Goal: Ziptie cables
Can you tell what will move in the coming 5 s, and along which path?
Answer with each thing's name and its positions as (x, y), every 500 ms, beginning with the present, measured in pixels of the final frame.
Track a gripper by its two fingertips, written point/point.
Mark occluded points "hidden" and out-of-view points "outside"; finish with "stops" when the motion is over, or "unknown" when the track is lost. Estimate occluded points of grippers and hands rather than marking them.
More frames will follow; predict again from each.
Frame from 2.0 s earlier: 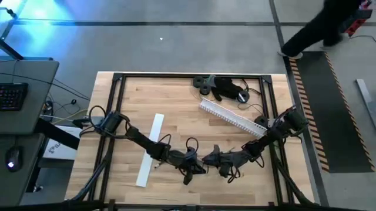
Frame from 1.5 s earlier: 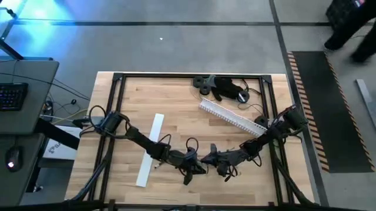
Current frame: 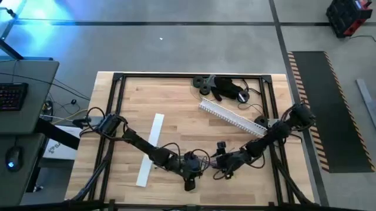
bundle of multicolored wires: (196, 163) (197, 163) (198, 159) (199, 158) stops
black zip tie: (207, 163) (208, 164) (210, 159) (213, 162) (215, 165) stops
left gripper: (204, 162)/(203, 167) (199, 161)/(199, 164) (199, 158)/(200, 161) (203, 158)/(204, 161) (207, 158)/(208, 161) (211, 158)/(212, 160) (212, 157)/(213, 160) (213, 157)/(214, 159) (212, 158)/(213, 160) (210, 159)/(211, 161) (209, 160)/(210, 162)
right gripper: (210, 157)/(211, 166) (212, 164)/(213, 166) (217, 154)/(218, 156) (217, 156)/(218, 162) (217, 158)/(218, 167) (217, 159)/(218, 170) (216, 158)/(217, 170) (215, 159)/(215, 168) (213, 160)/(214, 167) (212, 161)/(213, 165) (211, 162)/(212, 164)

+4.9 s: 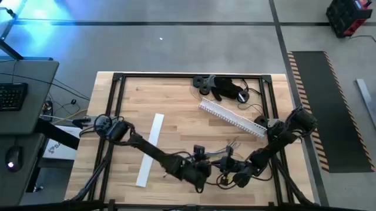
black zip tie: (216, 165) (216, 165) (215, 165) (215, 164) (214, 164) (215, 162) (214, 161) (214, 160) (214, 158) (216, 154) (215, 153)
right gripper: (211, 162)/(212, 164) (211, 162)/(212, 164) (211, 162)/(212, 165) (211, 160)/(213, 166) (211, 162)/(212, 164) (215, 168)/(216, 169) (212, 163)/(212, 168) (210, 161)/(211, 166) (211, 165)/(211, 167) (213, 170)/(213, 174) (212, 165)/(212, 171)

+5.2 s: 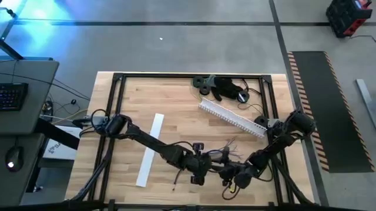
black zip tie: (214, 152) (214, 153) (213, 155) (210, 158) (207, 159) (206, 159) stops
right gripper: (211, 161)/(211, 168) (211, 161)/(211, 165) (211, 162)/(211, 165) (209, 163)/(209, 166) (206, 163)/(207, 166) (205, 159)/(205, 163) (204, 156)/(204, 161) (204, 155)/(203, 161) (203, 156)/(203, 162) (206, 162)/(206, 164) (206, 162)/(206, 163)

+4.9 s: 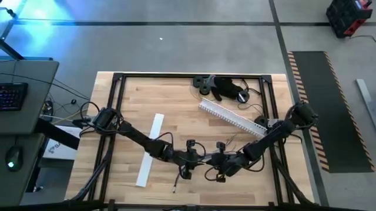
bundle of multicolored wires: (199, 159) (199, 159) (199, 160) (204, 164) (209, 166) stops
black zip tie: (204, 161) (204, 161) (215, 166) (223, 173) (230, 178) stops
white slotted cable duct: (233, 118) (233, 118) (233, 118) (233, 118) (233, 118) (233, 118) (233, 118) (232, 120) (227, 125) (217, 127) (205, 128)
left gripper: (202, 156)/(202, 159) (201, 158)/(201, 161) (200, 159)/(200, 162) (200, 157)/(199, 162) (202, 146)/(201, 153) (207, 107)/(207, 118) (201, 98)/(199, 108) (200, 106)/(199, 112) (195, 118)/(193, 123) (185, 125)/(185, 133) (175, 132)/(175, 143)
right gripper: (206, 162)/(206, 164) (206, 161)/(206, 162) (226, 169)/(227, 171) (241, 178)/(242, 180) (251, 178)/(251, 182) (238, 151)/(237, 163) (229, 146)/(228, 158) (225, 146)/(223, 156) (225, 148)/(222, 158) (219, 153)/(217, 164) (210, 157)/(209, 171)

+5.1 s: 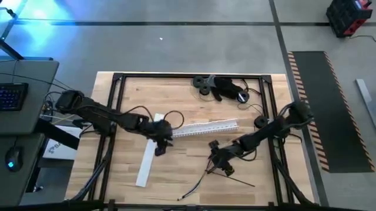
bundle of multicolored wires: (209, 166) (203, 164) (198, 159) (198, 160) (196, 161) (196, 161) (196, 159) (196, 157) (197, 152) (203, 139) (198, 127)
black zip tie: (230, 178) (221, 179) (210, 182) (211, 182) (209, 182) (208, 182) (207, 181) (206, 180) (206, 174) (210, 159) (209, 148)
left gripper: (173, 133)/(173, 145) (178, 153)/(178, 161) (180, 159)/(180, 166) (175, 163)/(174, 167) (171, 164)/(170, 167) (168, 164)/(168, 166) (167, 162)/(167, 164) (166, 160)/(166, 162) (169, 157)/(169, 158) (173, 148)/(173, 151) (170, 132)/(170, 135)
right gripper: (209, 158)/(208, 173) (205, 162)/(204, 167) (206, 156)/(207, 159) (209, 156)/(209, 159) (214, 155)/(215, 158) (217, 155)/(218, 157) (217, 154)/(218, 157) (217, 154)/(218, 157) (220, 149)/(220, 152) (228, 135)/(229, 138) (227, 124)/(228, 127)

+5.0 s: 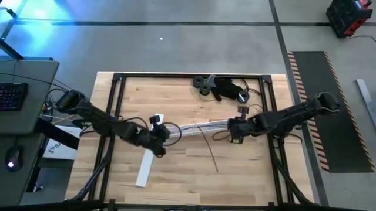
left gripper: (170, 132)/(170, 135) (169, 131)/(169, 134) (170, 130)/(170, 133) (171, 133)/(171, 138) (171, 136)/(172, 145) (171, 135)/(172, 144) (170, 136)/(171, 144) (169, 137)/(170, 145) (169, 137)/(171, 146) (171, 139)/(173, 148) (172, 140)/(175, 150)
right gripper: (227, 124)/(228, 127) (226, 124)/(226, 126) (228, 124)/(229, 126) (231, 123)/(231, 126) (234, 123)/(234, 125) (234, 120)/(235, 124) (234, 119)/(234, 124) (235, 119)/(236, 123) (234, 116)/(234, 124) (232, 115)/(232, 124) (231, 113)/(231, 124)

